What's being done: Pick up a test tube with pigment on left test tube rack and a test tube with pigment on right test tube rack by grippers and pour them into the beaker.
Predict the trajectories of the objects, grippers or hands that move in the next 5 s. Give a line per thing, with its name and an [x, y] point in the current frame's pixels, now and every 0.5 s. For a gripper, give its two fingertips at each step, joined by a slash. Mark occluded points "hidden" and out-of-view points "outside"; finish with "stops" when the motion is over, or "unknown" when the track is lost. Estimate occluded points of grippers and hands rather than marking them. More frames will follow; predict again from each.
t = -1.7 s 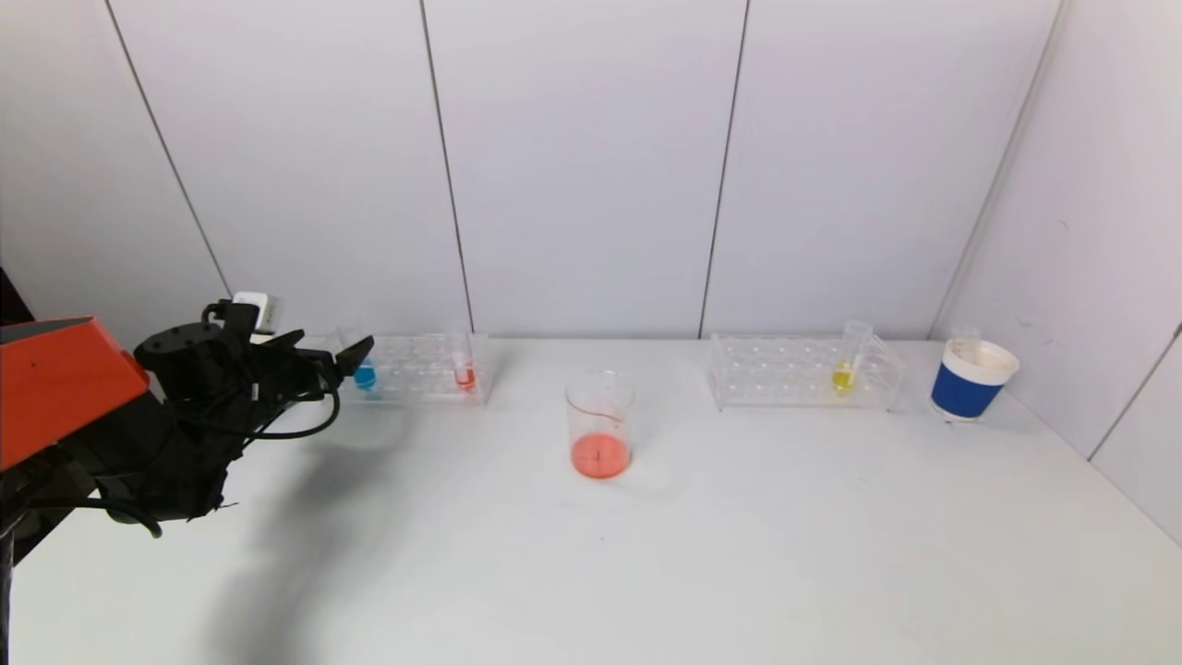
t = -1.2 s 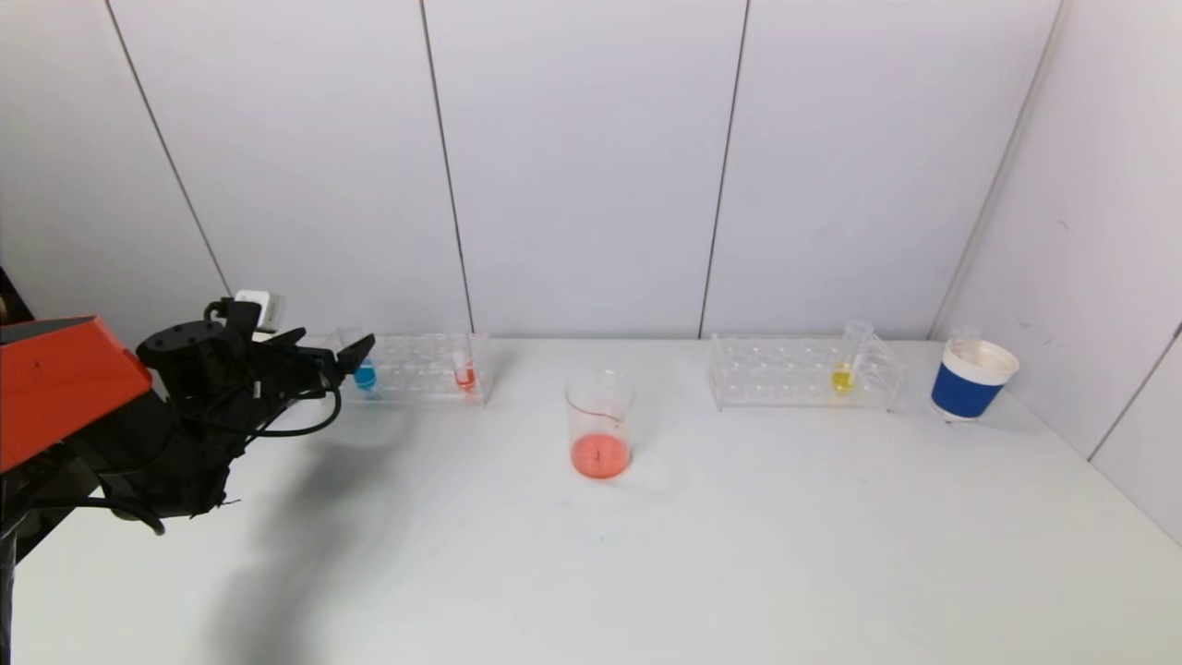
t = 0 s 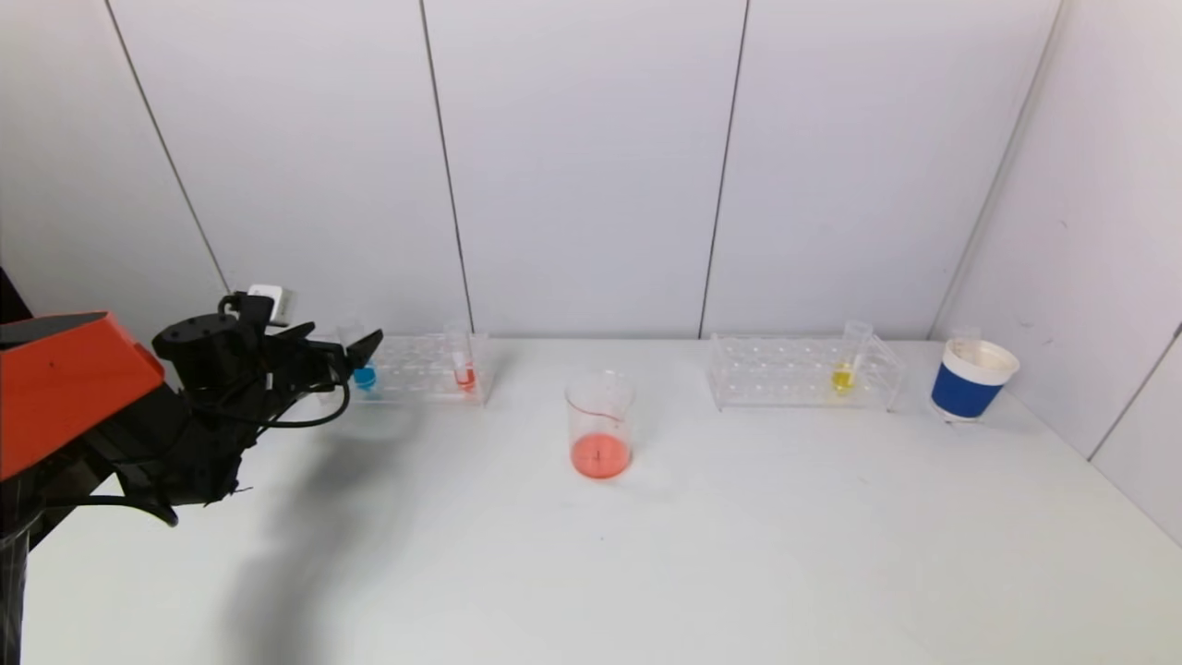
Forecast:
test tube with blue pigment: [358, 358] [358, 358] [358, 358] [358, 358] [358, 358] [358, 358] [358, 356] [356, 354] [355, 349] [353, 341] [347, 327]
robot's left gripper: [308, 321]/[371, 326] [314, 320]/[376, 326] [314, 321]/[376, 326] [315, 321]/[377, 326] [314, 321]/[376, 326] [317, 321]/[372, 326] [338, 323]/[352, 324] [339, 324]/[352, 325] [338, 321]/[352, 322] [334, 307]/[348, 308] [329, 293]/[343, 294]

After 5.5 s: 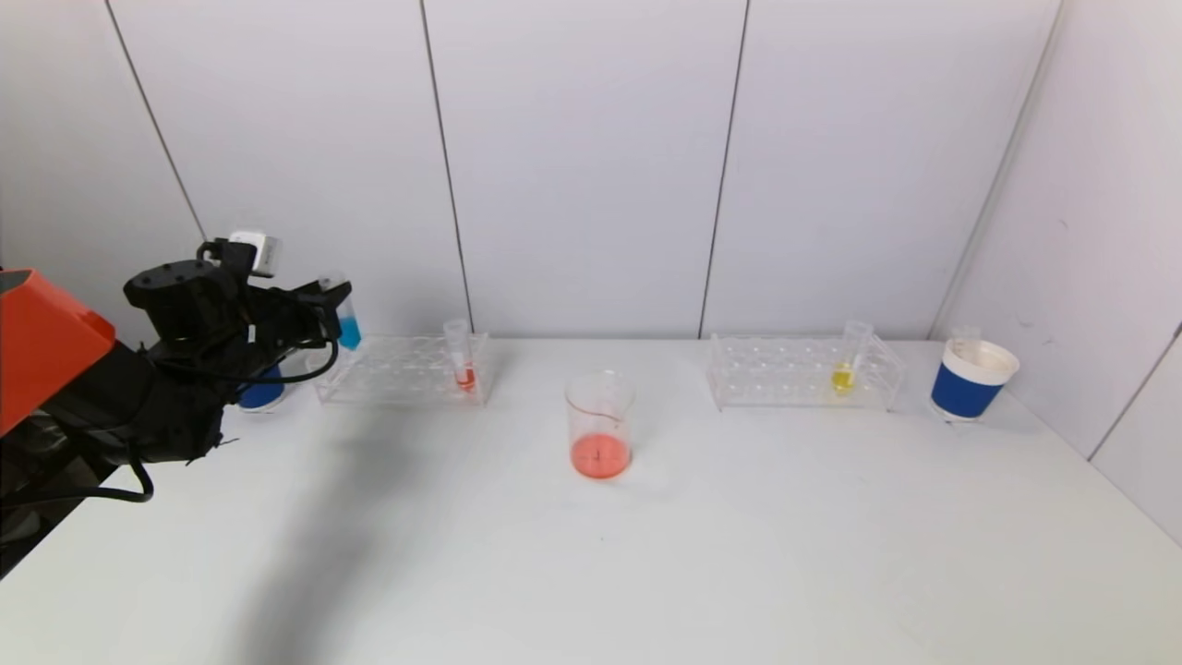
test tube with blue pigment: [342, 310] [334, 293] [327, 277] [337, 265] [356, 253] [388, 248] [420, 248] [453, 254] [481, 262] [508, 271] [526, 284]
robot's left gripper: [323, 276]/[337, 277] [315, 259]/[330, 260] [307, 239]/[323, 240] [316, 226]/[332, 227] [335, 210]/[351, 212] [369, 203]/[385, 206] [407, 202]/[423, 207] [443, 209]/[458, 216] [476, 213]/[491, 222] [507, 229]/[520, 242] [534, 247]/[546, 262]

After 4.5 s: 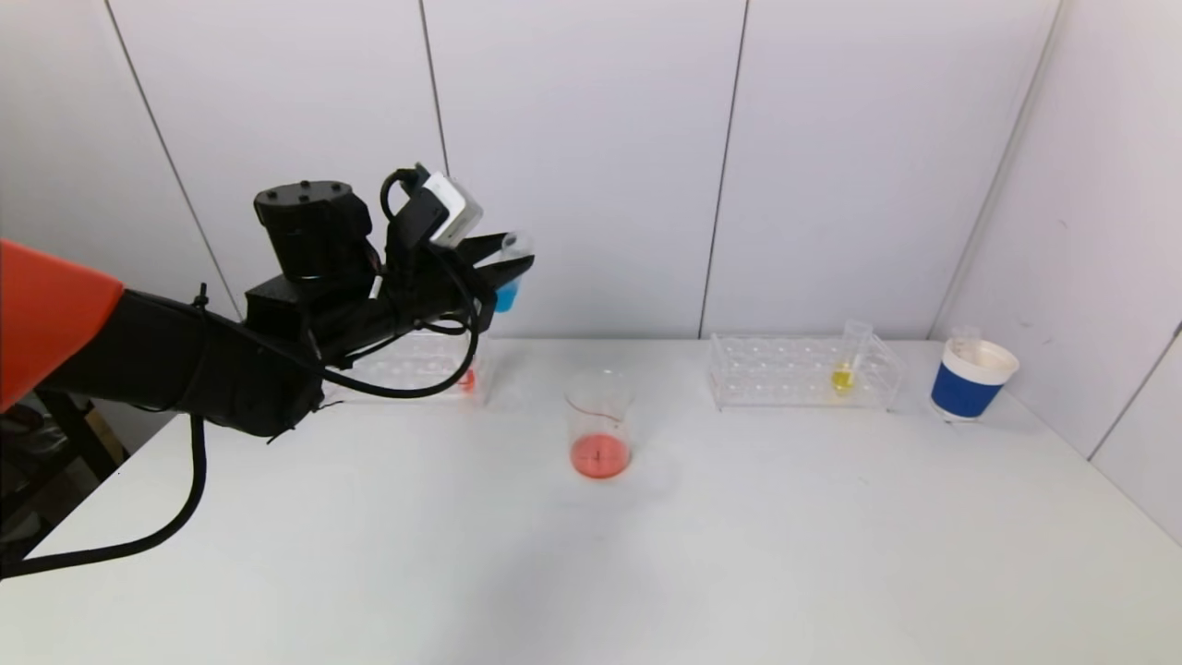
test tube with blue pigment: [510, 272] [527, 285] [536, 298] [541, 310] [545, 322] [548, 334] [550, 344] [551, 345] stops
robot's left gripper: [509, 230]/[522, 244] [534, 247]/[546, 263] [548, 261]/[558, 277] [560, 277]/[569, 295] [565, 293]/[573, 312] [572, 312]/[578, 331] [576, 320]/[581, 339] [578, 320]/[582, 338] [578, 325]/[581, 344] [579, 335]/[580, 353] [579, 341]/[580, 359]

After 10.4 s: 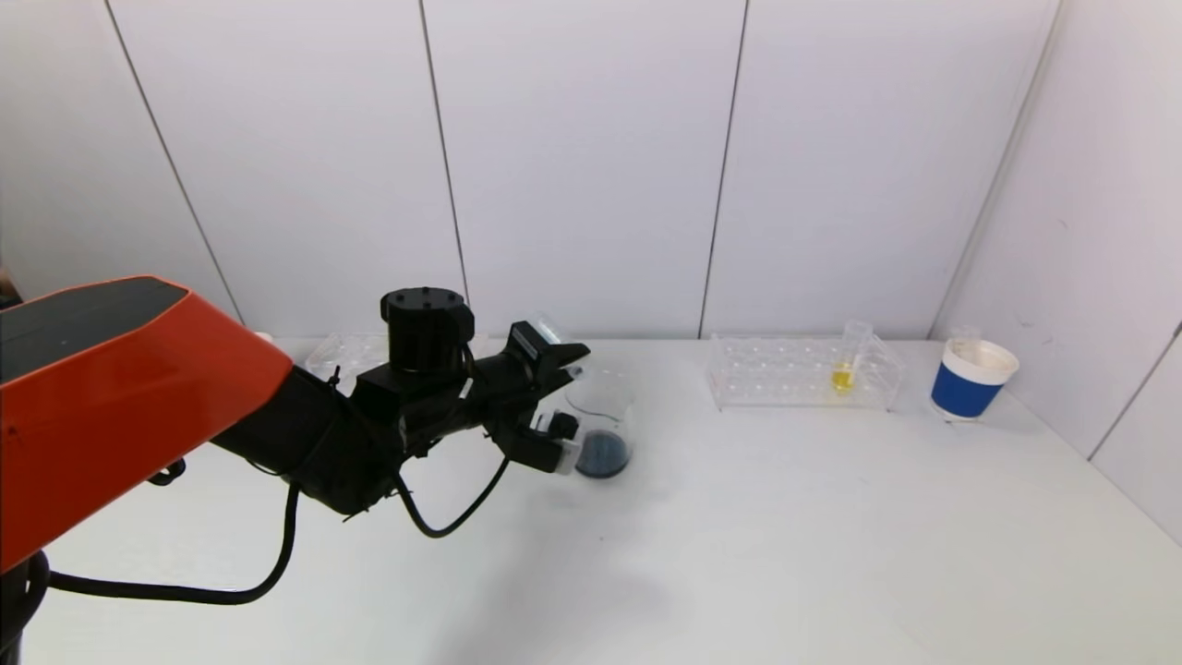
test tube with blue pigment: [558, 349] [572, 347] [571, 344] [563, 335] [555, 324] [547, 310] [535, 287] [515, 273] [486, 251] [453, 237] [413, 224]
robot's left gripper: [583, 344]/[578, 359] [600, 349]/[594, 363] [600, 348]/[593, 361] [581, 346]/[574, 358] [580, 344]/[572, 356] [574, 316]/[567, 329] [565, 266]/[566, 286] [547, 251]/[553, 271] [506, 222]/[518, 241] [466, 198]/[484, 212] [422, 183]/[443, 191]

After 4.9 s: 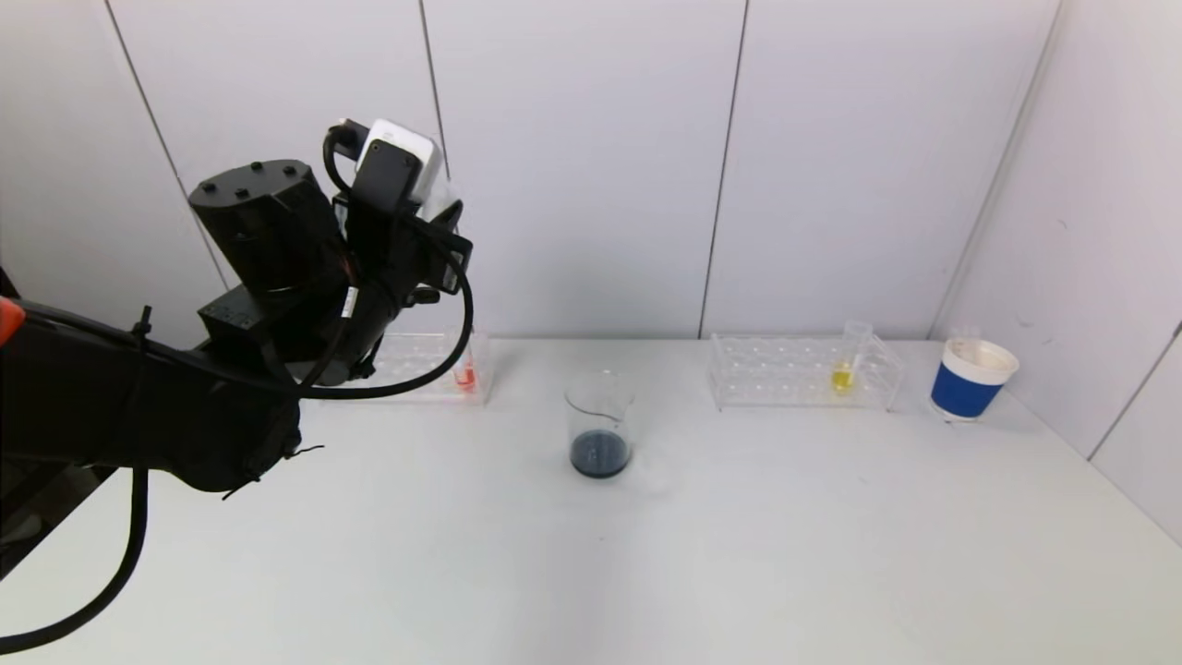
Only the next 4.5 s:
test tube with blue pigment: [425, 225] [339, 212] [253, 199] [176, 205] [114, 226] [136, 254] [168, 276] [192, 285] [221, 302] [232, 318]
robot's left gripper: [429, 187]/[450, 195] [347, 168]/[370, 173] [242, 150]/[267, 153] [156, 156]/[183, 156] [80, 181]/[108, 180] [106, 216]/[131, 214] [139, 236]/[162, 233] [164, 242]/[184, 239] [186, 261]/[206, 257] [200, 279]/[219, 275]

